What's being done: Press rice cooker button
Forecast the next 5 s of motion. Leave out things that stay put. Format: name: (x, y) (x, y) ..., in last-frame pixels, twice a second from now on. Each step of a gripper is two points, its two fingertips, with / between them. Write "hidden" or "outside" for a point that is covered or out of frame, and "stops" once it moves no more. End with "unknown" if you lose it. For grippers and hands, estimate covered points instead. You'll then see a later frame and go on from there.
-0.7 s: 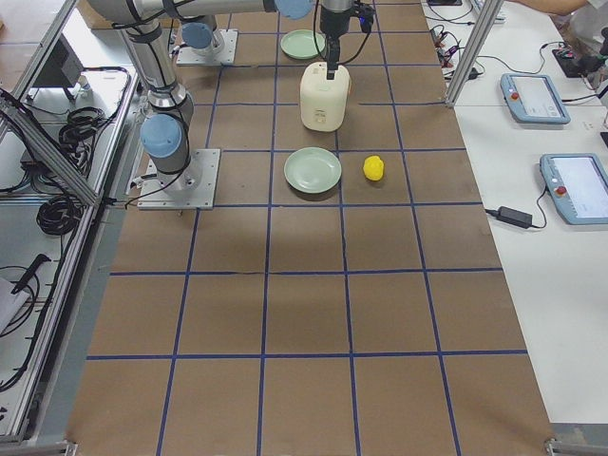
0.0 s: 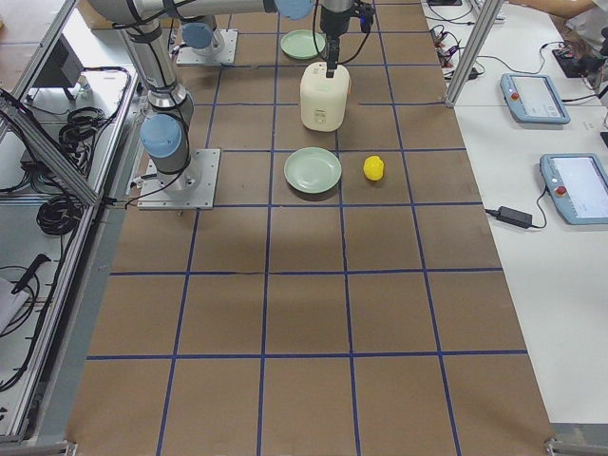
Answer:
black robot gripper: (329, 77)/(332, 77) (327, 72)/(330, 72) (325, 68)/(328, 68) (324, 64)/(327, 64) (324, 72)/(327, 72) (325, 80)/(328, 80) (326, 84)/(329, 84) stops

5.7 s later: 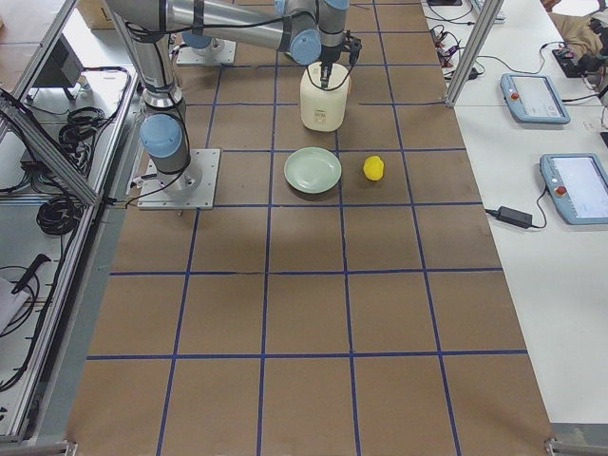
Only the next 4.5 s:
cream rice cooker lid: (325, 78) (325, 78) (325, 77) (325, 70) (327, 56) (330, 44) stops
black robot gripper: (323, 87)/(326, 87) (323, 88)/(326, 88) (323, 88)/(326, 88) (326, 76)/(329, 76) (331, 66)/(333, 66) (336, 69)/(339, 69) stops

